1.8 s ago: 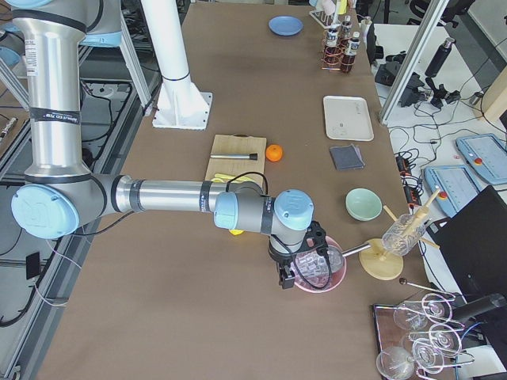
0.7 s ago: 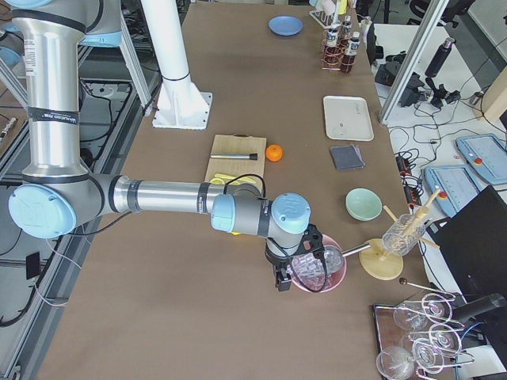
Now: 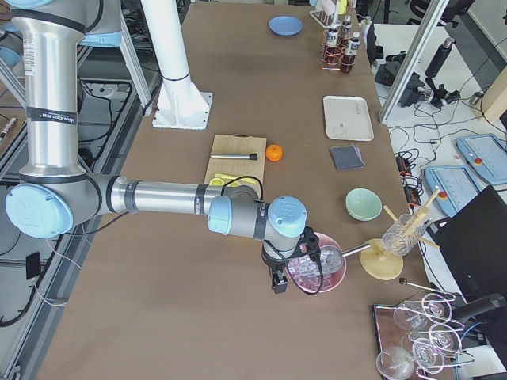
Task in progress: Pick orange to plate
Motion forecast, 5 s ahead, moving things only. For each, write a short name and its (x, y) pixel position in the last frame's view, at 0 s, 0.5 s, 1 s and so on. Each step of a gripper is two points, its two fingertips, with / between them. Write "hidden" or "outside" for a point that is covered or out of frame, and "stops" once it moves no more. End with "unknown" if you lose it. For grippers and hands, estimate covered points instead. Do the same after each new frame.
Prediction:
blue plate: (285, 25) (285, 25) (285, 25) (285, 25) (285, 25) (285, 25) (285, 25) (285, 25) (287, 26) (291, 27) (295, 29)
robot's left gripper: outside outside outside outside (282, 1)/(279, 6) (285, 7)/(283, 12) (285, 12)/(283, 18) (285, 18)/(282, 23) (283, 20)/(281, 24) (282, 21)/(281, 24) (290, 21)/(290, 22)
robot's right gripper: (268, 257)/(275, 286) (265, 258)/(272, 287) (265, 258)/(272, 286) (266, 257)/(273, 286) (264, 258)/(271, 286) (264, 257)/(271, 285) (264, 254)/(271, 282) (265, 252)/(272, 280) (263, 248)/(271, 276) (261, 245)/(268, 273) (261, 244)/(269, 272)

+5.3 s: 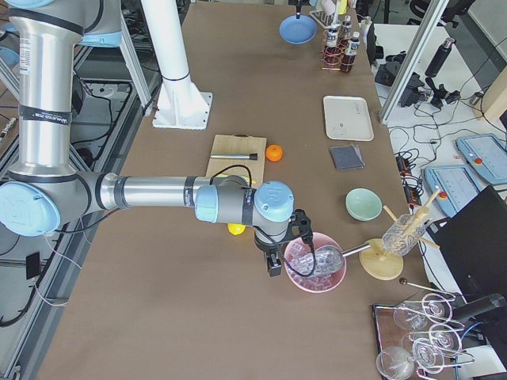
orange: (274, 153) (274, 153) (274, 153) (274, 153) (274, 153) (274, 153) (274, 153) (274, 153) (274, 153) (270, 135) (264, 114)
blue plate: (298, 29) (290, 51) (283, 73) (272, 92) (260, 107) (257, 111) stops
robot's left gripper: (296, 21)/(296, 21) (293, 34)/(293, 34) (281, 61)/(281, 61) (267, 86)/(267, 86) (259, 95)/(259, 95) (255, 98)/(255, 98) (257, 93)/(257, 97) (257, 91)/(258, 96) (258, 90)/(259, 95) (269, 77)/(270, 81) (282, 54)/(283, 58)
robot's right gripper: (263, 241)/(271, 269) (277, 221)/(285, 247) (293, 182)/(298, 206) (295, 147)/(300, 167) (289, 130)/(291, 148) (280, 132)/(282, 148) (277, 139)/(279, 155) (275, 143)/(276, 158) (273, 146)/(275, 159) (275, 133)/(276, 145) (263, 106)/(262, 117)

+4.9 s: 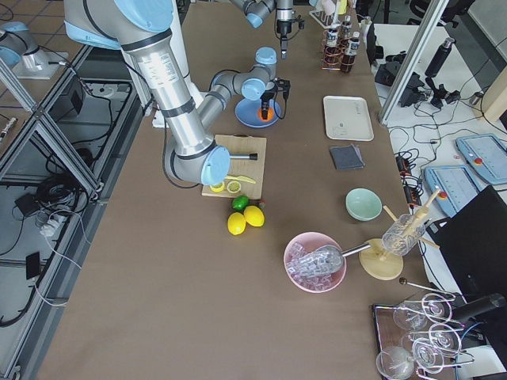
orange: (265, 114) (261, 112) (258, 111) (254, 109) stops
robot's left gripper: (280, 59)/(281, 63) (285, 49)/(284, 53) (285, 48)/(284, 51) (285, 47)/(284, 51) (285, 44)/(285, 48) (288, 18)/(286, 23) (284, 3)/(282, 8) outside/(278, 3) stops
robot's right gripper: (268, 110)/(267, 122) (254, 102)/(253, 112) (254, 103)/(253, 113) (255, 104)/(253, 115) (261, 102)/(259, 115) (280, 121)/(280, 138) (289, 181)/(295, 202) (275, 244)/(285, 271) (269, 256)/(279, 284) stops

